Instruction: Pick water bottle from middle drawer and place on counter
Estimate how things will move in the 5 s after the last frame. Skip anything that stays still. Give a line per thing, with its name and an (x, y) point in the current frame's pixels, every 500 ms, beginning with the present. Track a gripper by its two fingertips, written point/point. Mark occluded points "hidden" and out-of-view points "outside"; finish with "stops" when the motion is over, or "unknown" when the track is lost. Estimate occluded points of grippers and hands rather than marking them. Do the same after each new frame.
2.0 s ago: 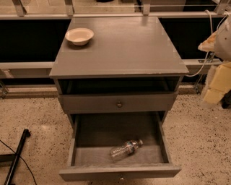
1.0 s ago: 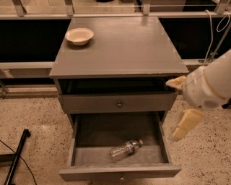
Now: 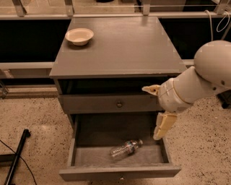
robot gripper with yellow fingers: (142, 89)/(155, 139) (139, 97)/(155, 143) (137, 105)/(154, 147) (134, 111)/(153, 149) (131, 114)/(150, 150) (129, 119)/(146, 152) (128, 125)/(142, 158) (126, 130)/(139, 160) (124, 136)/(133, 158) (124, 142)/(131, 159) (125, 143)/(130, 157)

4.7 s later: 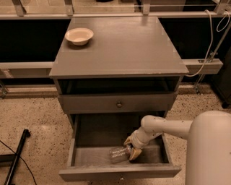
clear plastic water bottle: (125, 151) (126, 149) (127, 144) (142, 132) (158, 110) (166, 85) (157, 68) (138, 58) (135, 47) (136, 45) (132, 49)
robot gripper with yellow fingers: (124, 144)/(130, 160) (125, 143)/(129, 156) (124, 137)/(127, 151) (139, 124)/(144, 141) (156, 101)/(162, 119) (164, 77)/(172, 94) (154, 61)/(162, 75) (136, 50)/(144, 65) (134, 40)/(140, 57) (136, 38)/(139, 55) (133, 43)/(134, 59)

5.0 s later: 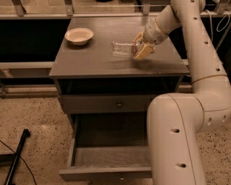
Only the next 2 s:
robot gripper with yellow fingers: (133, 43)/(134, 59) (131, 41)/(132, 58) (133, 35)/(134, 57) (137, 27)/(139, 56) (141, 20)/(144, 56)

